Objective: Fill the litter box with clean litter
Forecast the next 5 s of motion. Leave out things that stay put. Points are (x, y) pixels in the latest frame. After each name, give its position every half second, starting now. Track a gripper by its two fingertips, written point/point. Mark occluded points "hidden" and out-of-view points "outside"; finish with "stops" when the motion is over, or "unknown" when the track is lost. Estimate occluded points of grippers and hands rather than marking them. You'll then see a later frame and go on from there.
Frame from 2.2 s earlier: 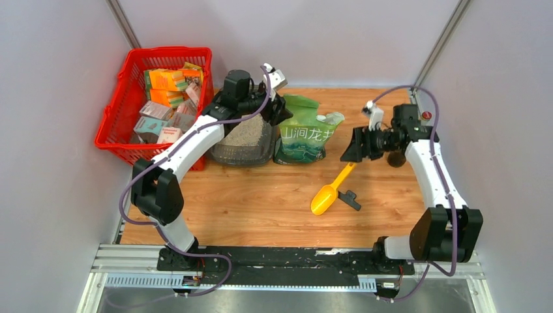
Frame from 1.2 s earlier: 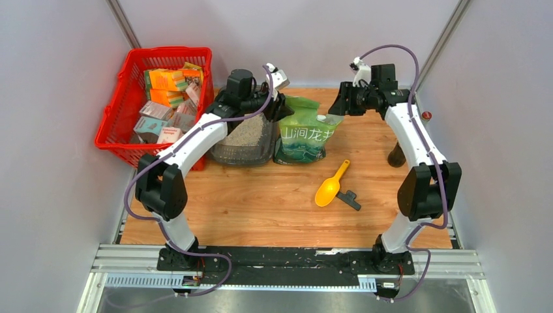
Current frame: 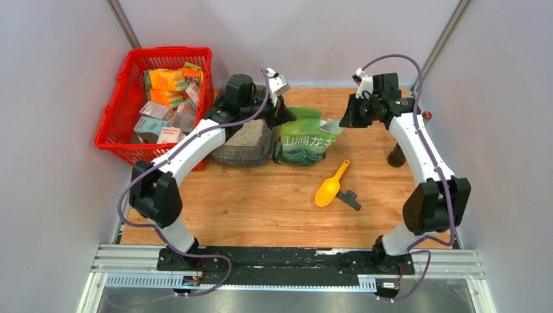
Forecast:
green litter bag: (304, 137) (301, 153) stops
robot's left gripper: (297, 118)/(297, 118) (292, 133)/(292, 133) (289, 136)/(289, 136) (288, 136)/(288, 136) (288, 136)/(288, 136) (286, 135)/(286, 135) (281, 78)/(283, 81) (310, 115)/(310, 115) (321, 132)/(321, 132) stops
robot's right gripper: (341, 125)/(341, 125) (339, 140)/(348, 139) (337, 159)/(347, 147) (331, 154)/(336, 144) (324, 154)/(327, 146) (323, 148)/(323, 147) (322, 146)/(322, 146) (322, 142)/(322, 142) (324, 141)/(326, 138) (323, 142)/(328, 131) (318, 143)/(321, 133)

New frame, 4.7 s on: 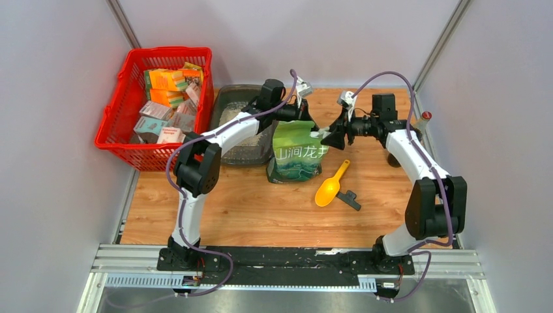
robot's left gripper: (321, 132)/(321, 132) (321, 129)/(321, 129) (310, 128)/(310, 128) (300, 126)/(300, 126) (277, 120)/(278, 123) (253, 136)/(258, 145) (275, 135)/(280, 144) (287, 138)/(289, 140) (282, 137)/(282, 137) (283, 140)/(283, 140) (282, 145)/(282, 145)
robot's right gripper: (321, 142)/(325, 131) (317, 142)/(319, 132) (314, 144)/(315, 138) (313, 143)/(313, 138) (313, 144)/(313, 141) (313, 144)/(313, 143) (312, 142)/(312, 142) (311, 136)/(311, 136) (310, 135)/(310, 135) (313, 140)/(313, 140) (313, 143)/(313, 143)

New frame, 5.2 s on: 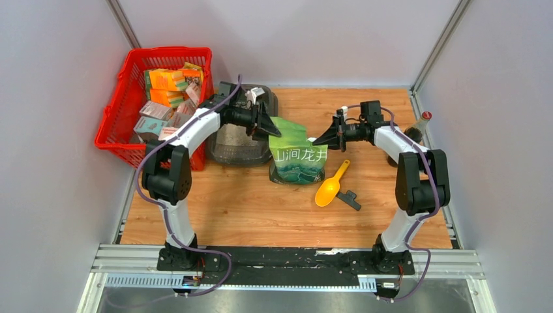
green litter bag: (297, 153) (297, 153) (298, 157) (298, 162) stops
robot's left gripper: (277, 139)/(280, 135) (277, 107)/(281, 123) (295, 138)/(292, 154) (293, 150)/(293, 152) (294, 151)/(294, 152) (295, 150)/(295, 151) (295, 150)/(295, 150) (293, 148)/(293, 148) (291, 151)/(291, 151) (301, 144)/(302, 152) (305, 149)/(305, 149)
robot's right gripper: (313, 143)/(313, 143) (313, 143)/(313, 143) (313, 143)/(313, 143) (316, 135)/(317, 141) (326, 137)/(329, 128) (312, 156)/(311, 140) (311, 159)/(308, 144) (312, 152)/(311, 145) (312, 151)/(312, 151) (311, 150)/(311, 149) (313, 147)/(315, 142)

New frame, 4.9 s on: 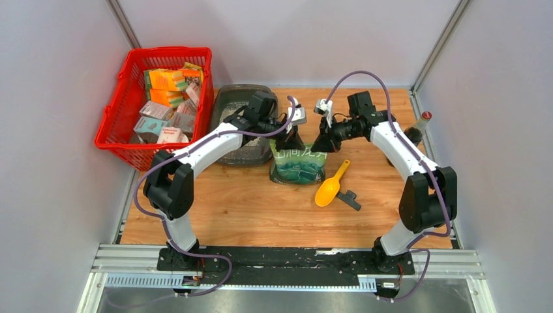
black bag clip: (349, 199) (349, 199) (349, 199) (349, 198) (349, 196) (352, 171) (329, 158) (324, 156) stops
robot's right gripper: (311, 149)/(312, 148) (344, 152)/(349, 143) (355, 191)/(359, 187) (354, 195)/(357, 193) (352, 199)/(352, 199) (362, 177)/(362, 177) (335, 161)/(335, 161) (331, 159)/(331, 159) (329, 157)/(330, 156) (331, 154)/(336, 145) (326, 155)/(330, 148)

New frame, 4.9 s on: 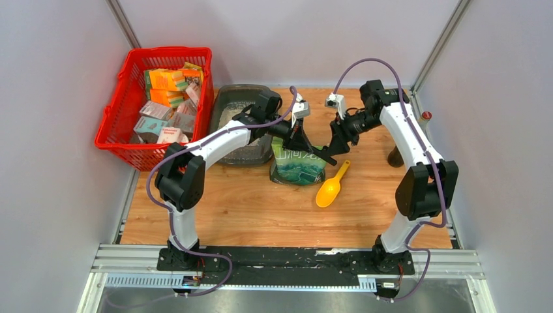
black bag clip: (324, 155) (327, 147) (330, 139) (336, 135) (337, 142) (335, 145) (328, 145) (320, 147) stops
robot's left gripper: (314, 152)/(314, 152) (314, 152)/(314, 152) (314, 148)/(314, 151) (313, 149)/(313, 149) (313, 149)/(313, 149) (313, 149)/(313, 149) (312, 148)/(313, 149) (286, 139)/(288, 145) (277, 137)/(280, 144) (246, 104)/(257, 119) unknown
robot's right gripper: (327, 155)/(331, 147) (326, 155)/(329, 150) (330, 148)/(331, 148) (342, 131)/(343, 130) (342, 141)/(342, 140) (339, 145)/(339, 144) (334, 145)/(334, 144) (323, 146)/(323, 145) (318, 150)/(318, 141) (323, 121)/(339, 104) unknown

